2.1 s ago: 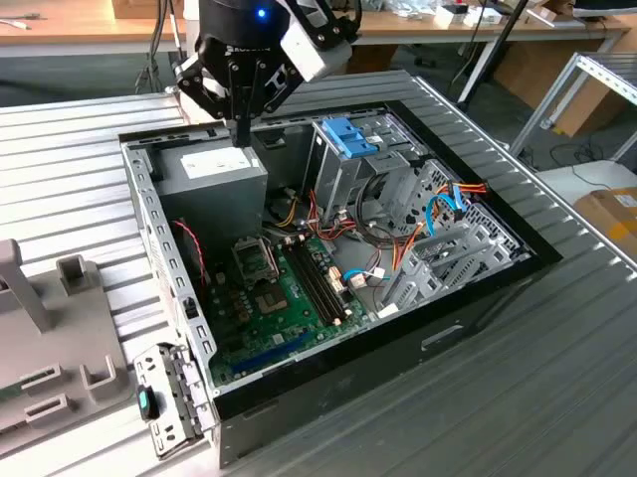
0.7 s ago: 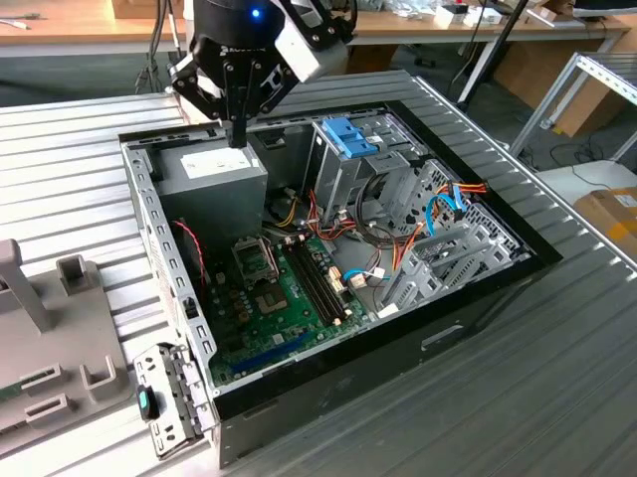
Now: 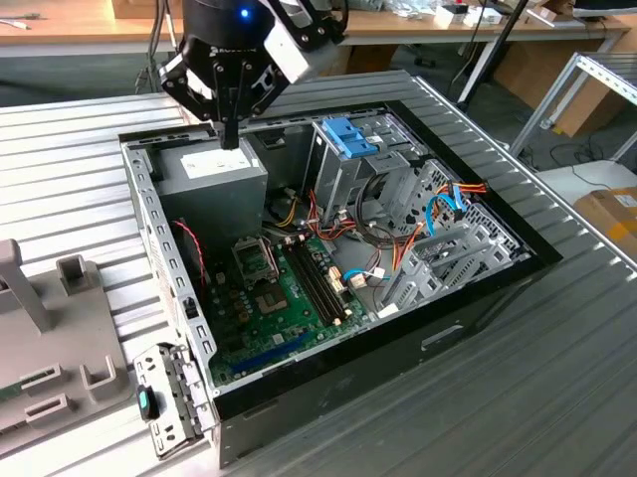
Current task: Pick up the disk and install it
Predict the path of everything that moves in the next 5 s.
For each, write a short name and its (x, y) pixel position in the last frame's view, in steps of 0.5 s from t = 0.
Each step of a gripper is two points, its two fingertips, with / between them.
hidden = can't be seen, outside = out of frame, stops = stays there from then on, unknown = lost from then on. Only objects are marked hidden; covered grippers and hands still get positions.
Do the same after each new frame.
gripper: (230, 147)/(229, 147) (224, 149)/(223, 149) (223, 149)/(222, 149) (221, 149)/(221, 149) (218, 150)/(217, 150) (213, 151)/(212, 151) (210, 151)/(209, 151) (205, 152)/(205, 152) (197, 154)/(196, 154) stops

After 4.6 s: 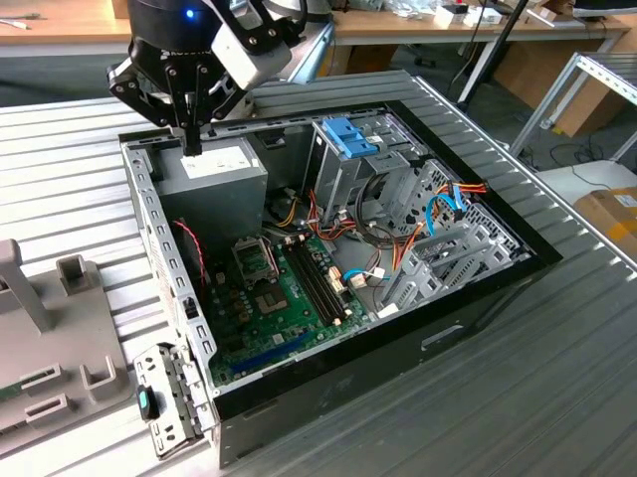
gripper: (193, 154)/(193, 154) (192, 155)/(191, 155) (190, 155)/(190, 155) (189, 155)/(189, 155) (184, 156)/(184, 156) (180, 157)/(179, 157) (178, 157)/(178, 157) (178, 157)/(178, 157) (178, 157)/(177, 157) (171, 158)/(170, 159) (166, 159)/(165, 160)

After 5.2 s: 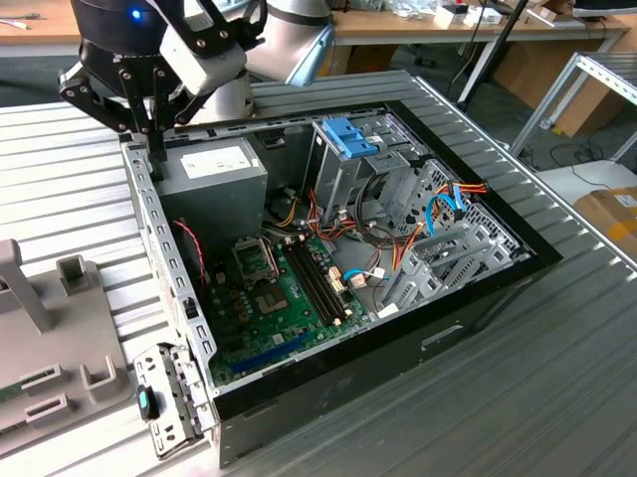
gripper: (163, 160)/(162, 160) (153, 162)/(152, 162) (140, 164)/(139, 164) (118, 168)/(118, 169) (103, 171)/(103, 171) (87, 174)/(86, 174) (83, 175)/(82, 175) (59, 180)/(58, 180) (40, 184)/(39, 184) (22, 187)/(21, 187) (9, 189)/(8, 190)

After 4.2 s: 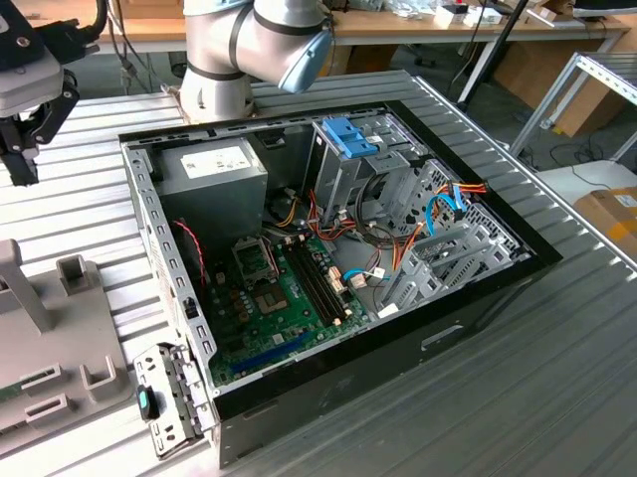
gripper: (31, 185)/(30, 185) (16, 188)/(15, 188) (5, 190)/(4, 190) (1, 191)/(0, 191) outside outside outside outside outside outside outside

